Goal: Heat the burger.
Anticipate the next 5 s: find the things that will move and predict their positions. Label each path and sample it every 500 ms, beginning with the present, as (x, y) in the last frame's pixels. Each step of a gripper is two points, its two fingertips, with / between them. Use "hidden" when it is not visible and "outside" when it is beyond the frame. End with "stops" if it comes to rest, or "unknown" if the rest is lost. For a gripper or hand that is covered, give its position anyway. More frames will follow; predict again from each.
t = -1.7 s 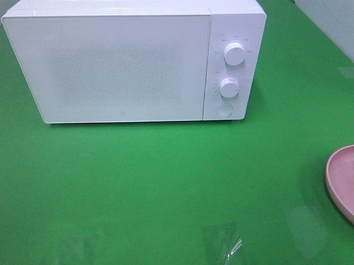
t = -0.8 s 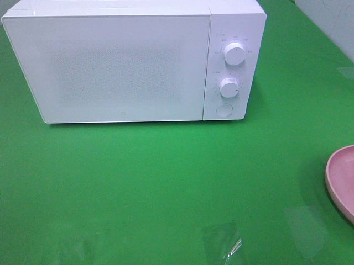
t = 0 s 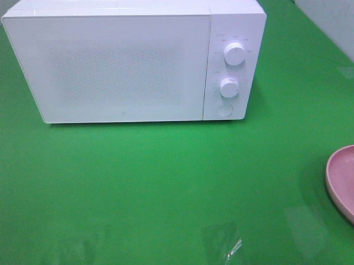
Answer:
black robot gripper: outside outside (326, 49)/(334, 47) (311, 56)/(318, 55) (275, 73)/(282, 73) (244, 89)/(251, 90) (232, 97)/(239, 99) (227, 94)/(233, 96) (233, 101)/(237, 106) (232, 114)/(233, 120) (226, 126)/(227, 132)

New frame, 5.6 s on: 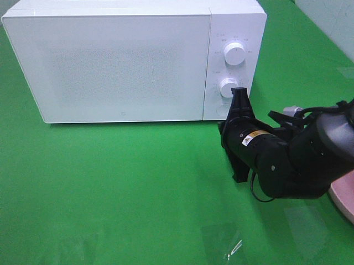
white microwave door: (111, 68) (111, 68) (111, 68) (111, 68) (111, 68) (99, 84) (84, 103) (70, 119) stops
black robot gripper: (221, 123)/(222, 129) (218, 112)/(219, 117) (223, 108)/(224, 113) (224, 107)/(225, 112) (223, 107)/(224, 112) (222, 107)/(223, 112) (222, 107)/(223, 112) (222, 108)/(223, 112) (227, 107)/(228, 112) (232, 106)/(233, 112) (235, 103)/(237, 108)

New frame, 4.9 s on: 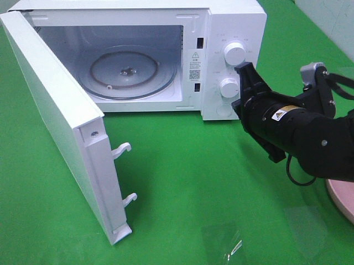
black robot gripper: (235, 103)/(236, 108) (237, 105)/(241, 107) (237, 140)/(243, 141) (273, 147)/(279, 149) (294, 158)/(313, 152) (316, 169)/(346, 156) (317, 194)/(345, 182) (314, 211)/(343, 194) (315, 214)/(343, 198) (334, 208)/(343, 200) (339, 205)/(346, 200)

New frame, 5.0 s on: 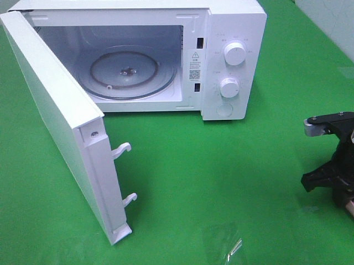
pink plate: (353, 183) hidden hidden hidden hidden (338, 166) (317, 159) (295, 147) (266, 139) (238, 136) (218, 134)
burger with lettuce: hidden hidden hidden hidden hidden (342, 139) (317, 132) (290, 119) (253, 110) (218, 109) (196, 111)
black robot gripper: (339, 205)/(346, 200) (348, 198)/(351, 192) (351, 196)/(353, 190) (344, 196)/(349, 189) (340, 194)/(344, 186) (332, 197)/(335, 188) (315, 193)/(319, 183) (299, 183)/(303, 172) (279, 176)/(283, 165) (260, 174)/(264, 163) (248, 172)/(253, 161)

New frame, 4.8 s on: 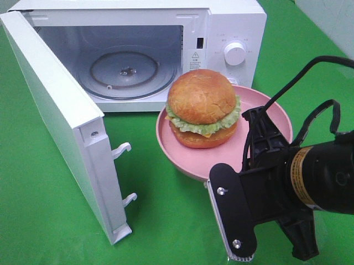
pink plate: (224, 134) (209, 135) (210, 140) (202, 141) (190, 136) (172, 116) (155, 108) (141, 99) (134, 94) (126, 88) (125, 82)
burger with lettuce: (202, 109) (185, 114) (189, 118) (182, 118) (169, 115) (151, 97) (134, 89) (122, 82) (116, 77) (110, 71) (110, 64)
black robot gripper: (252, 172)/(256, 161) (243, 171)/(249, 160) (249, 171)/(254, 160) (242, 173)/(248, 163) (230, 171)/(237, 159) (204, 146)/(209, 135) (181, 132)/(187, 123) (164, 123)/(169, 113) (155, 115)/(160, 105) (147, 106)/(151, 98) (142, 99)/(146, 91)

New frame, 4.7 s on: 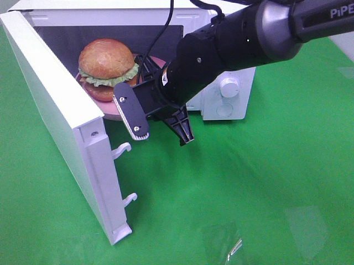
pink plate: (124, 87) (125, 79) (126, 71) (131, 70) stops
burger with lettuce: (108, 70) (111, 61) (113, 52) (118, 51) (118, 54) stops
black robot gripper: (144, 104)/(148, 96) (141, 96)/(145, 88) (137, 88)/(141, 81) (140, 87)/(144, 80) (139, 91)/(142, 81) (139, 94)/(142, 72) (144, 96)/(145, 71) (153, 102)/(155, 73) (169, 102)/(171, 70) (195, 100)/(198, 68) (230, 109)/(236, 78)

